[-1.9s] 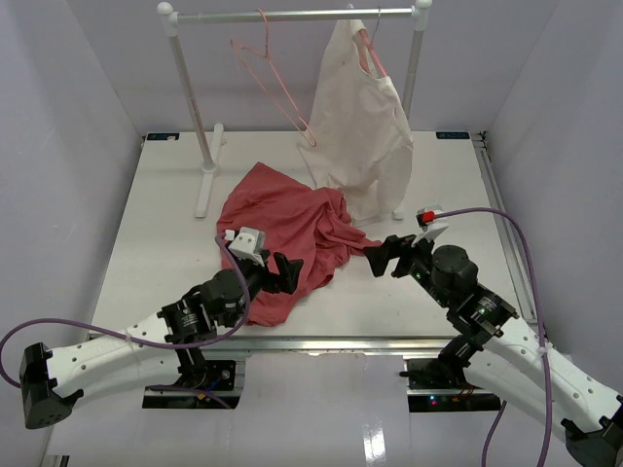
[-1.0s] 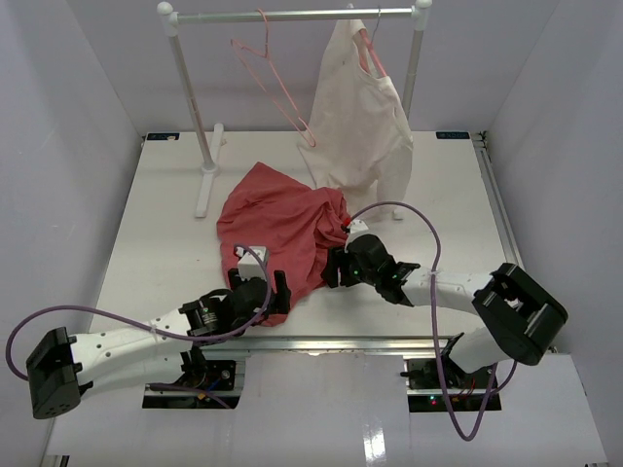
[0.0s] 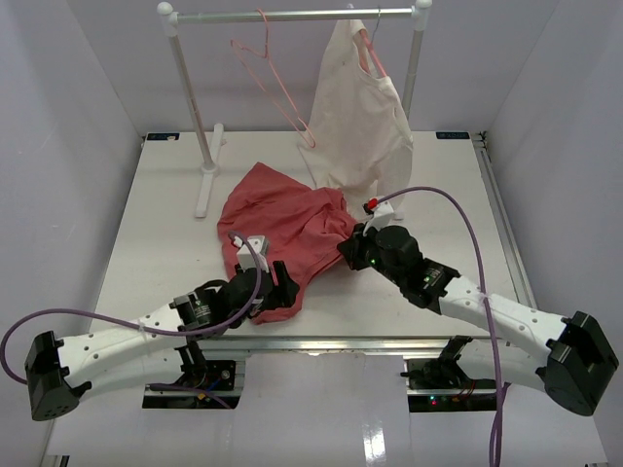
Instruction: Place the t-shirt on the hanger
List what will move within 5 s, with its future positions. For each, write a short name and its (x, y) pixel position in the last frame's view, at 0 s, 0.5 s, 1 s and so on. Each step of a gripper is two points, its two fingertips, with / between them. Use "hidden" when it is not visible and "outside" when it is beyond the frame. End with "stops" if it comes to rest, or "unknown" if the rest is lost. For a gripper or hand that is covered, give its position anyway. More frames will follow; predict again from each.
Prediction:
red t-shirt: (279, 234) (283, 236) (287, 240) (288, 240) (290, 241) (297, 242) stops
robot's left gripper: (273, 287)/(297, 287) (268, 314)/(294, 316) (281, 312)/(281, 312) (280, 310)/(305, 316) (300, 307)/(319, 312) (299, 308)/(299, 308) (275, 275)/(275, 275) (240, 259)/(269, 254) (245, 248)/(273, 241) (243, 255)/(270, 248) (240, 257)/(266, 250)
robot's right gripper: (340, 244)/(340, 244) (347, 249)/(347, 249) (353, 251)/(354, 250) (357, 251)/(357, 251) (359, 256)/(359, 255) (369, 261)/(370, 261) (345, 246)/(346, 246) (313, 220)/(330, 216) (313, 215)/(330, 211) (308, 219)/(324, 215) (303, 219)/(319, 216)

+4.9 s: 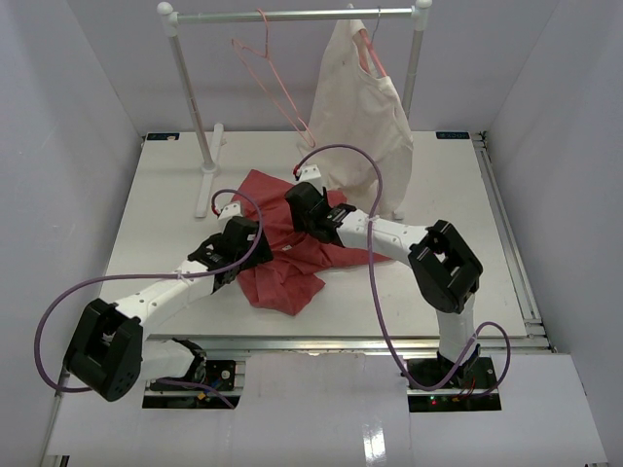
robot's left gripper: (239, 258)/(266, 251) (240, 256)/(267, 249) (240, 256)/(267, 248) (250, 219)/(277, 211) (275, 137)/(304, 129) (283, 128)/(310, 121) (275, 120)/(300, 115) (271, 118)/(294, 114) (275, 110)/(284, 109) (278, 103)/(278, 103) (269, 117)/(269, 117)
robot's right gripper: (302, 218)/(318, 215) (314, 228)/(329, 225) (323, 225)/(326, 225) (332, 230)/(332, 230) (331, 254)/(331, 254) (332, 255)/(333, 254) (332, 251)/(332, 251) (334, 253)/(335, 253) (335, 254)/(336, 254) stops

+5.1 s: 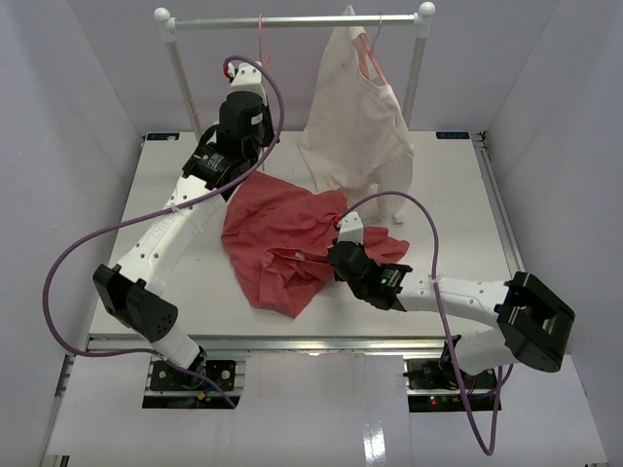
red t-shirt: (297, 241) (297, 241) (297, 241) (298, 241) (298, 241) (299, 241) (311, 248) stops
thin pink hanger: (265, 93) (245, 92) (242, 83) (232, 152) (267, 200) (279, 236) (292, 253) (287, 250) (282, 246) (290, 252) (290, 250)
robot's left gripper: (265, 122)/(265, 122) (248, 121)/(248, 121) (244, 113)/(244, 113) (200, 158)/(200, 158) (245, 227)/(245, 227) (252, 262)/(252, 262) (261, 279)/(261, 279) (258, 283)/(258, 283) (254, 272)/(254, 272) (259, 280)/(259, 280) (261, 280)/(261, 280)
robot's right gripper: (339, 256)/(339, 256) (340, 258)/(341, 258) (343, 255)/(344, 255) (345, 252)/(345, 252) (352, 242)/(352, 242) (374, 222)/(374, 222) (381, 218)/(382, 218) stops

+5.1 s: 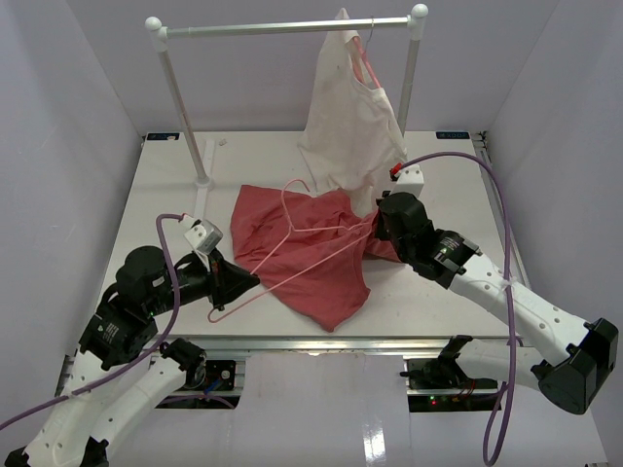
thin pink hanger: (290, 249) (286, 244) (293, 245) (298, 244) (308, 245) (316, 244) (326, 242) (329, 243) (333, 249) (334, 257) (335, 265)
robot's left gripper: (259, 278)/(259, 278) (257, 274)/(257, 274) (264, 273)/(264, 273) (266, 272)/(266, 272) (276, 272)/(276, 272) (285, 267)/(285, 267) (297, 258)/(297, 258) (298, 264)/(298, 264) (302, 271)/(302, 271) (301, 278)/(301, 278) (302, 287)/(302, 287)
robot's right gripper: (381, 214)/(381, 214) (381, 214)/(381, 214) (379, 214)/(380, 214) (373, 216)/(374, 216) (368, 214)/(368, 213) (352, 214)/(353, 214) (341, 221)/(341, 220) (342, 223)/(342, 222) (329, 232)/(341, 220) (353, 242)/(364, 219) (358, 257)/(360, 231)

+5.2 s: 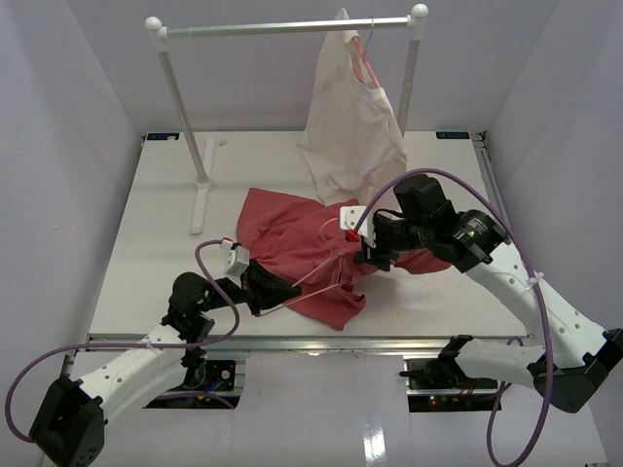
red t-shirt: (323, 253) (328, 256) (336, 264) (330, 263) (326, 262) (325, 262) (329, 262) stops
thin pink hanger: (336, 270) (335, 270) (334, 259) (337, 225) (335, 222) (337, 223) (348, 225) (359, 223) (356, 224) (352, 226) (351, 226)
robot's left gripper: (301, 291)/(301, 291) (301, 293)/(301, 293) (286, 219)/(300, 243) (294, 248)/(307, 258) (322, 267)/(336, 276) (338, 258)/(339, 258) (307, 249)/(308, 249) (302, 261)/(302, 261) (314, 260)/(324, 261) (332, 262)/(342, 262) (338, 268)/(348, 268)
robot's right gripper: (353, 262)/(353, 238) (343, 271)/(343, 270) (343, 252)/(344, 251) (345, 224)/(346, 223) (342, 220)/(343, 220) (342, 223)/(343, 222) (360, 225)/(361, 224) (367, 221)/(368, 221) (364, 223)/(365, 222) (357, 223)/(358, 223) (358, 223)/(359, 222)

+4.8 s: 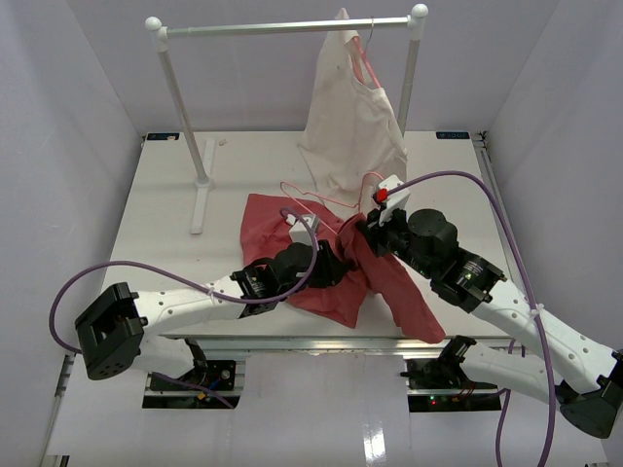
thin pink hanger: (351, 226) (351, 227) (351, 227) (356, 229) (357, 246) (358, 248) (357, 245) (352, 243) (354, 243) (354, 245) (355, 252)
robot's left gripper: (336, 267)/(347, 268) (338, 267)/(343, 267) (335, 262)/(335, 262) (312, 254)/(312, 254) (282, 238)/(282, 238) (265, 216)/(265, 216) (280, 234)/(290, 236) (297, 249)/(311, 252) (286, 245)/(300, 246) (286, 244)/(286, 244) (261, 213)/(261, 213)
robot's right gripper: (357, 223)/(359, 222) (358, 224)/(359, 223) (358, 224)/(359, 223) (361, 228)/(362, 227) (364, 241)/(365, 240) (366, 240)/(367, 239) (359, 237)/(360, 236) (357, 236)/(358, 235) (362, 235)/(363, 234) (362, 235)/(363, 234) (372, 242)/(372, 241)

